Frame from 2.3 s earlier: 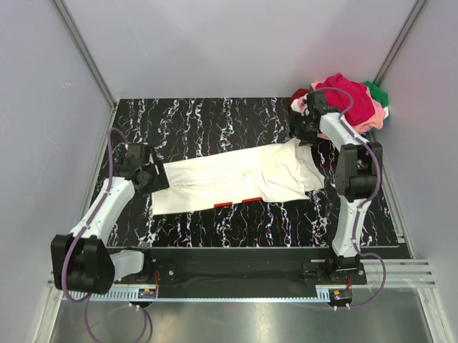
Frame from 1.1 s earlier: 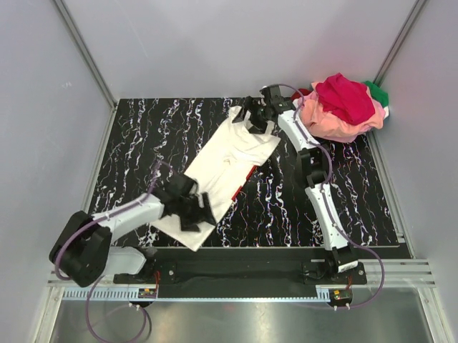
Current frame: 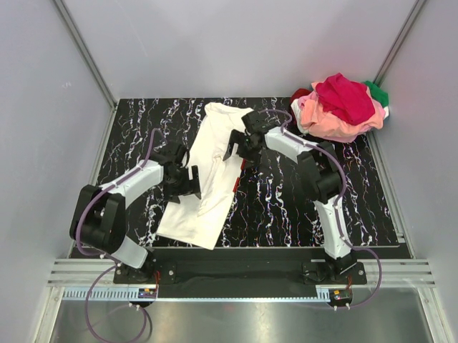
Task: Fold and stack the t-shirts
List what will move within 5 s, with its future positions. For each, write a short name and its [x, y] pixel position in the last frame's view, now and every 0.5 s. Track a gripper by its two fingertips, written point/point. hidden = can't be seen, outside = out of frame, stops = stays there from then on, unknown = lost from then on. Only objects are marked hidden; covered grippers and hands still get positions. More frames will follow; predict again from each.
white t-shirt with red Coca-Cola print: [211, 175] [212, 173] [212, 175] [212, 175] [212, 175] [212, 174] [212, 170] [212, 156] [211, 153] stops
robot's left gripper: [180, 201]/[200, 197] [195, 217]/[212, 209] [187, 211]/[207, 205] [172, 237]/[192, 229] [178, 246]/[194, 237] [189, 238]/[195, 235] [193, 225]/[193, 225] [186, 194]/[186, 194] [183, 176]/[183, 176] [185, 164]/[186, 164] [168, 130]/[183, 123]
robot's right gripper: [226, 160]/[244, 167] [224, 143]/[236, 149] [253, 153]/[270, 162] [244, 213]/[261, 217] [238, 228]/[246, 229] [244, 235]/[244, 235] [246, 226]/[246, 226] [244, 183]/[244, 183] [237, 160]/[237, 160] [238, 153]/[238, 153] [245, 121]/[260, 130]

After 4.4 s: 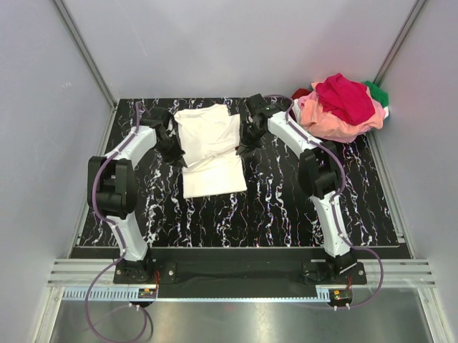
white t-shirt with red Coca-Cola print: [211, 151] [211, 151] [211, 151] [211, 150] [211, 150] [210, 149] [210, 149] [210, 149] [213, 149] [219, 169] [223, 172]
robot's left gripper: [185, 166]/[185, 166] [166, 134]/[182, 126] [190, 165]/[194, 164] [192, 170]/[195, 170] [163, 134]/[181, 128] [166, 195]/[184, 187] [175, 198]/[190, 189] [187, 195]/[193, 192] [190, 191]/[190, 191] [193, 221]/[193, 221] [193, 206]/[193, 206]
robot's right gripper: [239, 154]/[239, 154] [240, 119]/[255, 128] [233, 156]/[236, 156] [229, 160]/[229, 160] [245, 139]/[257, 146] [240, 180]/[255, 187] [238, 184]/[248, 189] [241, 186]/[243, 187] [245, 189]/[245, 189] [258, 216]/[258, 216] [258, 200]/[258, 200]

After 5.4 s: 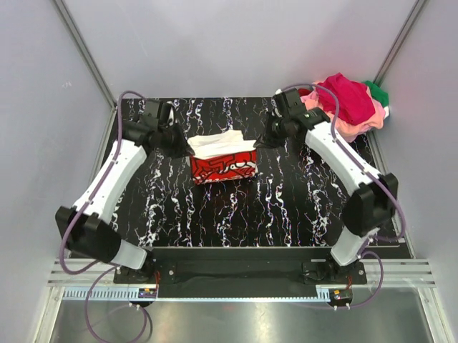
white t-shirt with red Coca-Cola print: [223, 157] [222, 156] [222, 149] [219, 148] [213, 146] [213, 146] [214, 147] [216, 148] [219, 150] [222, 153] [223, 161]
robot's left gripper: [192, 153]/[192, 153] [190, 141]/[190, 141] [190, 131]/[190, 131] [188, 139]/[193, 134] [167, 132]/[183, 119] [183, 172]/[195, 161] [190, 164]/[202, 154] [201, 166]/[207, 161] [202, 179]/[202, 179] [164, 184]/[179, 176] [208, 186]/[220, 181]
robot's right gripper: [256, 146]/[256, 146] [250, 131]/[250, 131] [245, 122]/[245, 122] [236, 124]/[244, 130] [241, 114]/[253, 122] [206, 118]/[214, 123] [206, 129]/[211, 136] [209, 136]/[215, 141] [213, 138]/[219, 143] [218, 137]/[227, 144] [227, 139]/[236, 146]

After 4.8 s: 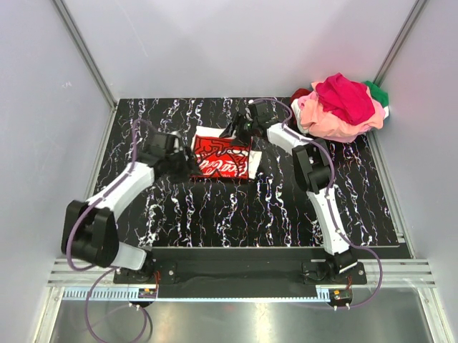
white t-shirt with red Coca-Cola print: [223, 154] [223, 169] [222, 185] [222, 185] [222, 183] [218, 177] [195, 159] [193, 158] [192, 154] [178, 139] [146, 127]
robot's left gripper: [188, 179]/[202, 173] [206, 170]/[217, 164] [183, 117]/[196, 110] [190, 170]/[211, 164] [191, 183]/[208, 178] [197, 170]/[201, 170] [154, 149]/[174, 148] [171, 139]/[194, 137] [190, 156]/[209, 151] [171, 140]/[188, 132] [132, 126]/[147, 115]
robot's right gripper: [221, 138]/[231, 145] [236, 150]/[246, 158] [199, 180]/[214, 189] [243, 155]/[259, 163] [251, 169]/[266, 175] [246, 172]/[246, 172] [224, 153]/[235, 158] [244, 156]/[257, 160] [252, 175]/[264, 179] [251, 181]/[263, 185] [248, 183]/[259, 186]

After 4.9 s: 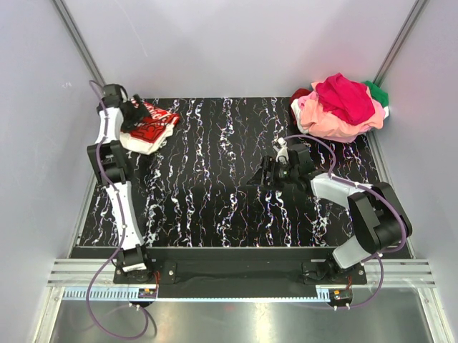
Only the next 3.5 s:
white t-shirt with red Coca-Cola print: [147, 127] [143, 126] [142, 125] [142, 121] [142, 114] stops
robot's left gripper: [135, 129]/[151, 117] [134, 129]/[146, 113] [125, 158]/[138, 141] [147, 145]/[156, 128] [164, 127]/[172, 110] [146, 130]/[158, 113] [173, 154]/[192, 143] [170, 178]/[193, 178]

